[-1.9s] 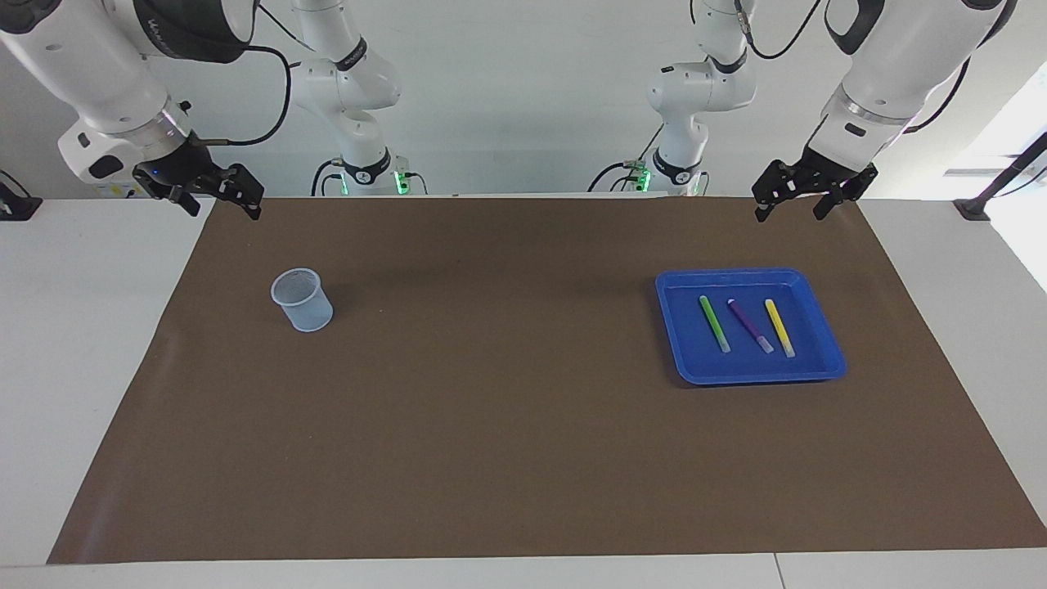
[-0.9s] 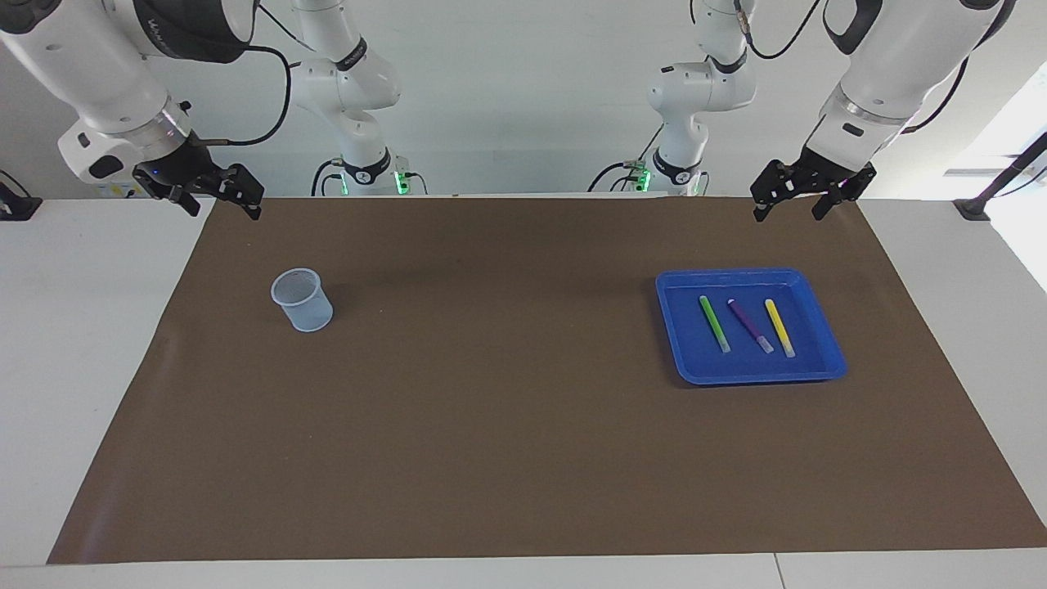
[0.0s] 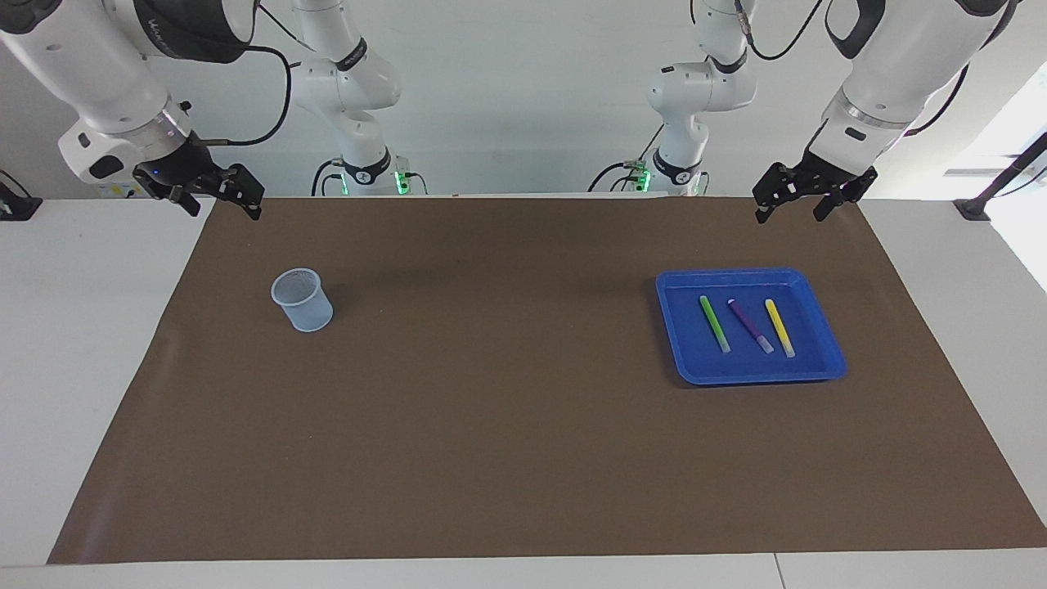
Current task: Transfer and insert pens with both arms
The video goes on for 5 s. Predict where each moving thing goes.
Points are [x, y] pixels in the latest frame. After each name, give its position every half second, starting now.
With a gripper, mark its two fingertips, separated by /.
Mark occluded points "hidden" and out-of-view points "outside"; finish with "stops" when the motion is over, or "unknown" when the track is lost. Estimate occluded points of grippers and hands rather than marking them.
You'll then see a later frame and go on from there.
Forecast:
yellow pen: [779, 327] [779, 327] [779, 327] [779, 327] [779, 327] [779, 327] [780, 328] [782, 329] [788, 326] [771, 308] [671, 269]
robot's left gripper: [762, 221]/[814, 218] [784, 240]/[834, 238] [787, 283]/[833, 284] [773, 320]/[813, 321] [768, 326]/[803, 328] [767, 330]/[796, 332] [777, 333]/[784, 333] [778, 334]/[786, 334] [786, 333]/[794, 333] [774, 308]/[782, 307] [664, 274]/[669, 270]
robot's right gripper: [198, 211]/[255, 215] [198, 211]/[255, 215] [198, 211]/[255, 215] [200, 212]/[257, 215] [201, 212]/[258, 215] [203, 212]/[260, 215] [211, 216]/[267, 217] [245, 220]/[295, 214] [297, 229]/[335, 215] [332, 220]/[362, 206] [395, 224]/[418, 208]

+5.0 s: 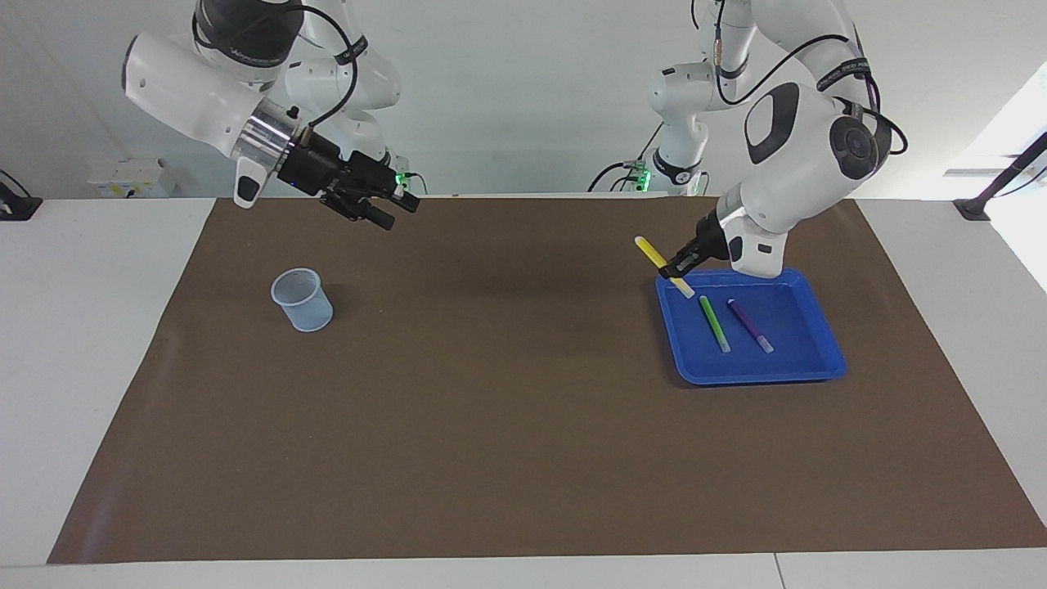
yellow pen: [664, 267] [624, 252] [574, 240] [552, 236] [550, 236] [550, 236] [550, 236] [550, 236] [500, 238] [394, 241] [286, 257]
robot's left gripper: [662, 274]/[666, 269] [597, 249]/[598, 241] [577, 248]/[576, 240] [558, 245]/[557, 237] [556, 245]/[555, 236] [555, 245]/[555, 237] [555, 245]/[554, 237] [556, 245]/[555, 237] [561, 256]/[557, 223] [595, 273]/[596, 233] [647, 278]/[668, 253]
robot's right gripper: [397, 224]/[420, 207] [493, 225]/[521, 208] [503, 233]/[527, 221] [522, 225]/[540, 215] [517, 231]/[534, 222] [521, 231]/[535, 223] [521, 231]/[535, 223] [526, 230]/[532, 226] [478, 233]/[486, 229] [327, 240]/[336, 236] [276, 256]/[286, 253]

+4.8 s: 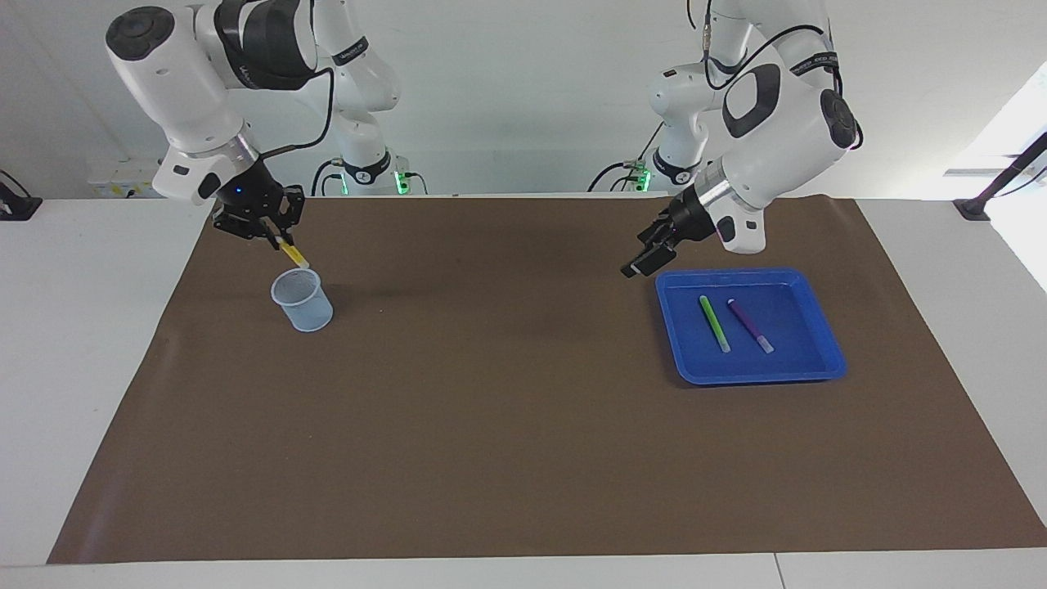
yellow pen: [286, 247] [286, 274] [303, 306] stops
purple pen: [749, 326] [749, 326] [749, 326] [749, 326] [749, 326] [749, 326] [750, 326] [752, 327] [749, 319] [743, 308] [656, 281]
robot's left gripper: [626, 273]/[640, 242] [689, 286]/[723, 272] [723, 311]/[766, 307] [730, 327]/[772, 329] [737, 332]/[774, 334] [742, 332]/[773, 333] [745, 333]/[761, 333] [749, 334]/[757, 334] [758, 331]/[766, 331] [749, 319]/[756, 317] [661, 293]/[665, 287]
robot's right gripper: [280, 246]/[290, 242] [275, 269]/[284, 266] [277, 283]/[299, 275] [258, 283]/[308, 267] [332, 272]/[378, 254] [400, 246]/[439, 229] [444, 231]/[479, 213] [451, 229]/[486, 212] [458, 231]/[493, 214] [470, 233]/[503, 214] [488, 234]/[521, 215]

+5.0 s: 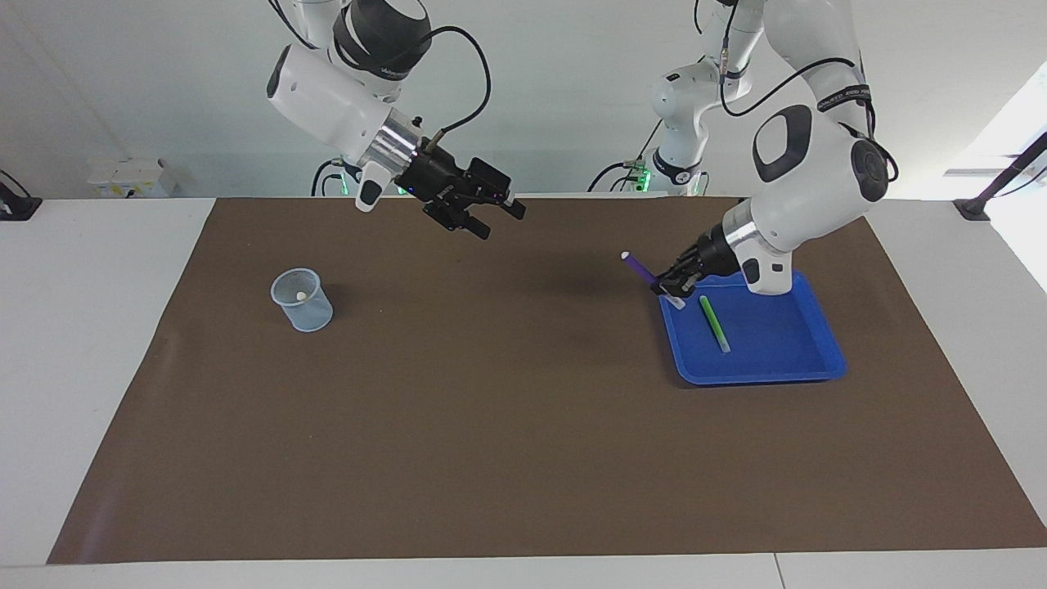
purple pen: [653, 280] [592, 249] [564, 243] [556, 242] [556, 242] [557, 243] [557, 244] [553, 242] [463, 233] [344, 235] [298, 258]
robot's left gripper: [658, 292]/[661, 286] [597, 260]/[598, 253] [563, 252]/[564, 245] [560, 254]/[561, 246] [562, 254]/[562, 246] [564, 255]/[565, 247] [564, 255]/[565, 247] [563, 259]/[565, 239] [588, 272]/[593, 236] [679, 296]/[699, 273] [703, 306]/[743, 301]
robot's right gripper: [489, 234]/[522, 215] [513, 240]/[546, 223] [525, 237]/[557, 219] [532, 237]/[557, 224] [538, 236]/[558, 226] [544, 236]/[556, 230] [545, 235]/[552, 231] [538, 231]/[545, 228] [436, 216]/[444, 212] [311, 234]/[321, 230] [289, 262]/[299, 259]

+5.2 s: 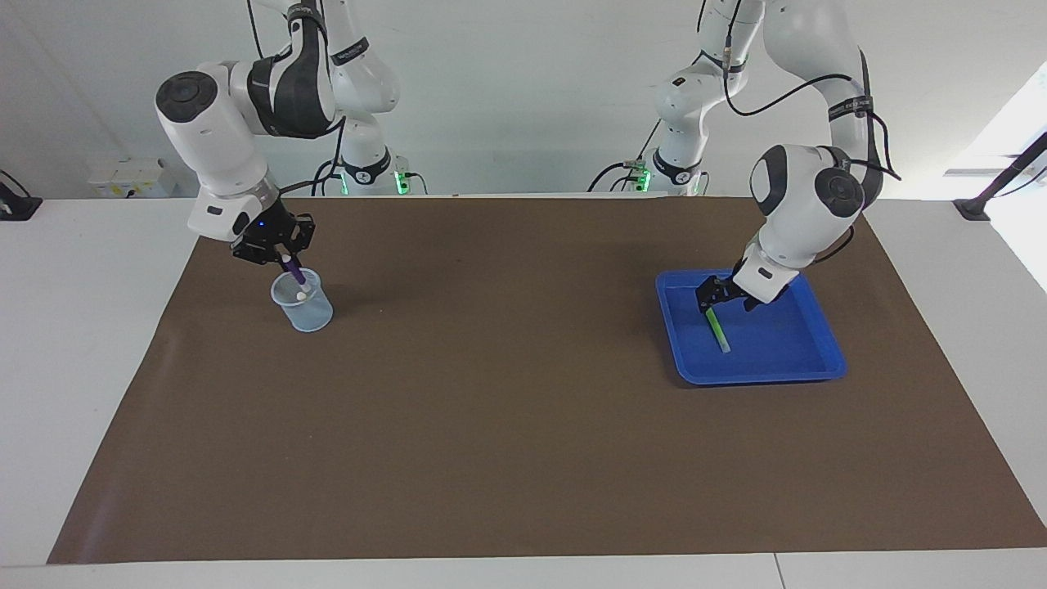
purple pen: [293, 270] [299, 306] stops
green pen: [715, 324] [715, 324] [715, 324] [722, 322] [729, 308] [682, 277] [606, 251] [585, 240] [558, 224] [549, 223] [546, 221]
robot's left gripper: [704, 315]/[747, 315] [700, 329]/[738, 332] [706, 332]/[733, 335] [717, 334]/[724, 335] [734, 319]/[742, 319] [678, 286]/[683, 281] [618, 265]/[619, 258] [592, 248]/[593, 240] [570, 237]/[570, 230] [558, 233]/[559, 226] [558, 234]/[559, 226]
robot's right gripper: [287, 271]/[297, 267] [269, 276]/[301, 265] [310, 268]/[355, 248] [376, 248]/[409, 231] [439, 223]/[465, 207] [461, 207]/[489, 187] [487, 190]/[518, 165] [503, 205]/[536, 180] [507, 225]/[537, 204] [521, 221]/[543, 205] [525, 220]/[542, 208]

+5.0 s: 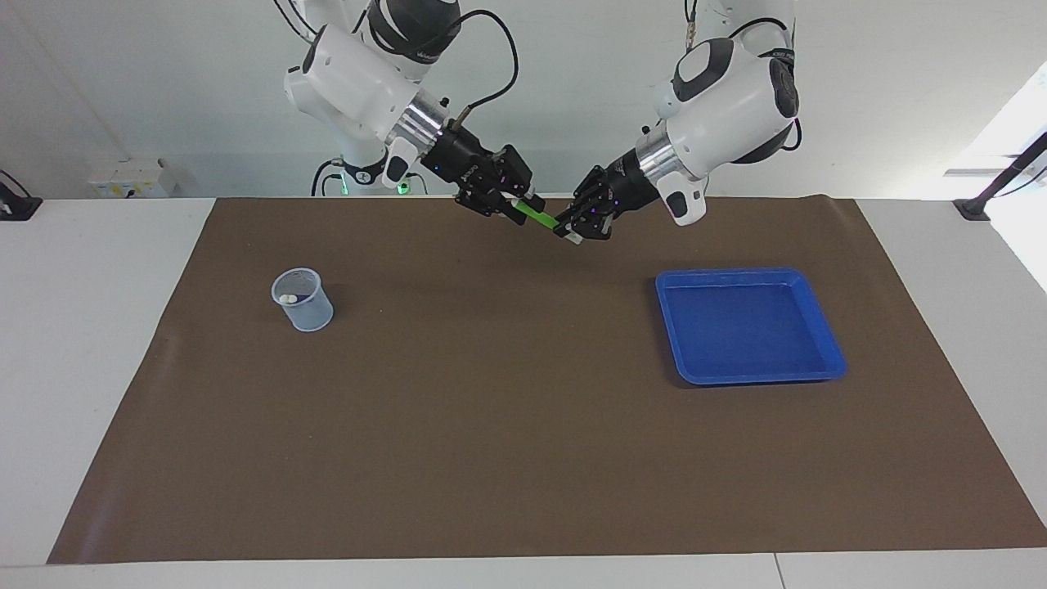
green pen: [546, 221] [548, 221] [525, 223] [373, 241] [297, 256] [291, 266] [298, 282] [305, 298] stops
robot's left gripper: [558, 234]/[559, 226] [560, 234]/[560, 227] [560, 244]/[563, 215] [608, 268]/[627, 242] [606, 264]/[629, 240] [648, 267]/[682, 247] [731, 228]/[782, 219] [744, 193]/[801, 194] [747, 206]/[802, 207] stops
robot's right gripper: [525, 220]/[542, 208] [531, 219]/[537, 214] [527, 218]/[534, 213] [372, 240]/[380, 235] [277, 257]/[287, 253] [285, 265]/[294, 262] [282, 279]/[300, 273] [236, 247]/[291, 233] [197, 184]/[260, 178] [214, 193]/[275, 190] [205, 193]/[265, 191]

